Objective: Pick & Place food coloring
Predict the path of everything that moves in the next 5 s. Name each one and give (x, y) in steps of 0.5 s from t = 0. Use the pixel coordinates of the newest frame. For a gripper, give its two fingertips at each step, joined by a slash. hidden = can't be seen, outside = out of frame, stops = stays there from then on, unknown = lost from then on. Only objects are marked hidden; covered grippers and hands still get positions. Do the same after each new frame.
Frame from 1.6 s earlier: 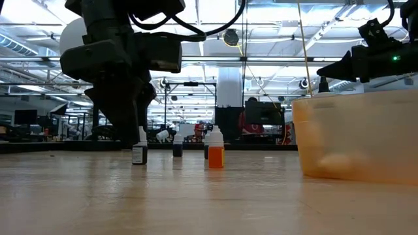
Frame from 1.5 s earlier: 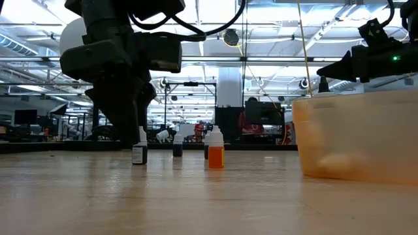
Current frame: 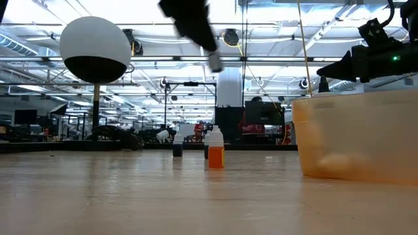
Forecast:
black bottle with white label: (213, 57) (284, 81) (310, 99) hidden hidden hidden hidden hidden hidden hidden hidden
orange food coloring bottle: (216, 148) (216, 148) (216, 148) (216, 148) (216, 148) (216, 148) (218, 155) (222, 163) stops
translucent orange plastic bin: (366, 137) (366, 137) (364, 137) (356, 137) (349, 136) stops
orange food coloring bottle: (346, 164) (346, 164) (352, 165) (349, 166) (330, 165) stops
robot's left gripper: (222, 55)/(223, 53) (312, 69)/(313, 68) (323, 110)/(324, 110) (323, 146)/(324, 147) (324, 141)/(332, 143) (264, 88)/(266, 80) (211, 146)/(204, 148) (205, 159)/(195, 165) (230, 110)/(226, 110) (220, 145)/(217, 146) (223, 149)/(219, 151)

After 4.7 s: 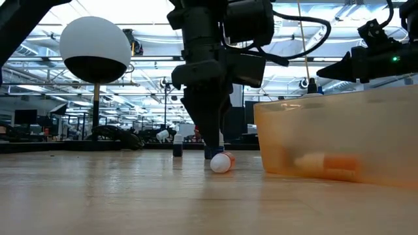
blue food coloring bottle: (217, 146) (217, 146) (231, 126) (253, 93) (275, 61) hidden hidden hidden hidden hidden hidden
translucent orange plastic bin: (348, 136) (348, 136) (348, 136) (348, 136) (348, 136) (346, 136) (343, 136) (338, 135) (331, 135) stops
orange food coloring bottle: (327, 166) (327, 166) (327, 166) (327, 166) (327, 166) (324, 165) (319, 165) (309, 164) (286, 163) stops
robot's left gripper: (220, 150)/(217, 151) (223, 149)/(219, 151) (222, 149)/(220, 150) (220, 116)/(220, 116) (276, 50)/(277, 48) (310, 81)/(312, 79) (297, 126)/(299, 125) (292, 138)/(295, 138) (304, 130)/(308, 130) (251, 68)/(252, 63) (191, 119)/(195, 118)

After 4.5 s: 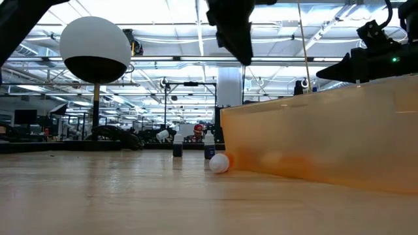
dark food coloring bottle: (178, 144) (178, 144) (178, 144) (178, 144) (178, 144) (178, 144) (203, 130) (234, 112) (265, 94) hidden hidden
translucent orange plastic bin: (331, 135) (331, 135) (331, 135) (331, 135) (331, 135) (331, 135) (331, 135) (331, 135) (331, 135) (326, 136) (320, 136)
robot's left gripper: (251, 68)/(252, 63) (191, 119)/(195, 118) (177, 128)/(183, 125) (181, 135)/(186, 134) (182, 144)/(186, 146) (182, 144)/(185, 146) (182, 146)/(183, 146) (210, 89)/(211, 88) (269, 78)/(270, 77) (278, 136)/(279, 136) (283, 147)/(286, 147)

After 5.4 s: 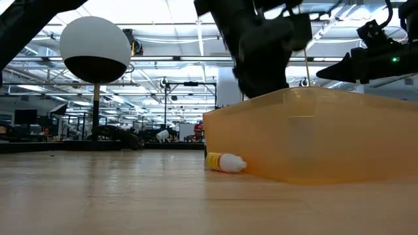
translucent orange plastic bin: (315, 136) (315, 136) (315, 136) (315, 136) (315, 136) (315, 136) (315, 136) (315, 136) (317, 136) (322, 136) (326, 136)
orange food coloring bottle: hidden hidden hidden hidden hidden hidden hidden hidden hidden (256, 164) (268, 164)
robot's left gripper: (283, 120)/(291, 117) (214, 101)/(215, 98) (199, 137)/(201, 140) (200, 143)/(201, 145) (209, 148)/(212, 150) (210, 148)/(211, 150) (214, 148)/(214, 148) (210, 111)/(210, 111) (225, 113)/(225, 112) (227, 158)/(230, 158) (230, 166)/(231, 167)

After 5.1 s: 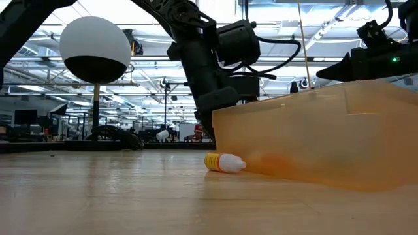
blue food coloring bottle: hidden hidden (259, 62) (266, 65) (270, 59) (270, 55) (266, 63) (268, 67) stops
robot's left gripper: (229, 167)/(229, 168) (217, 120)/(217, 120) (258, 69)/(259, 68) (279, 58)/(280, 57) (275, 57)/(276, 56) (273, 60)/(274, 59) (269, 69)/(270, 68) (270, 73)/(271, 72) (272, 69)/(272, 67) stops
robot's right gripper: (317, 77)/(320, 76) (317, 77)/(320, 76) (316, 74)/(320, 72) (315, 62)/(318, 69) (312, 58)/(314, 67) (293, 61)/(290, 67) (266, 62)/(268, 64) (267, 56)/(269, 58) (268, 64)/(269, 66) (268, 62)/(269, 65) (268, 60)/(268, 62)

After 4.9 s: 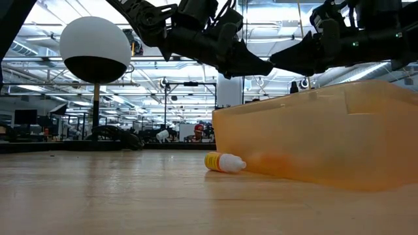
orange food coloring bottle: (225, 163) (225, 163) (225, 163) (225, 163) (225, 163) (225, 163) (225, 163) (230, 162) (235, 162) (241, 161) (227, 161)
blue food coloring bottle: (269, 64) (269, 64) (264, 59) (304, 61) hidden hidden hidden hidden hidden hidden hidden
robot's left gripper: (272, 69)/(272, 68) (271, 70)/(272, 69) (270, 69)/(272, 59) (245, 15)/(235, 0) (240, 32)/(232, 19) (237, 41)/(230, 28) (230, 54)/(224, 38) (207, 96)/(192, 89) (211, 150)/(181, 155) (230, 160)/(205, 172) (237, 145)/(218, 159)
robot's right gripper: (268, 59)/(268, 63) (268, 59)/(268, 60) (263, 54)/(263, 54) (297, 55)/(296, 57) (347, 107)/(345, 108) (332, 146)/(330, 145) (334, 137)/(326, 137) (320, 58)/(309, 72) (314, 21)/(300, 40) (311, 16)/(298, 35) (311, 16)/(298, 35)

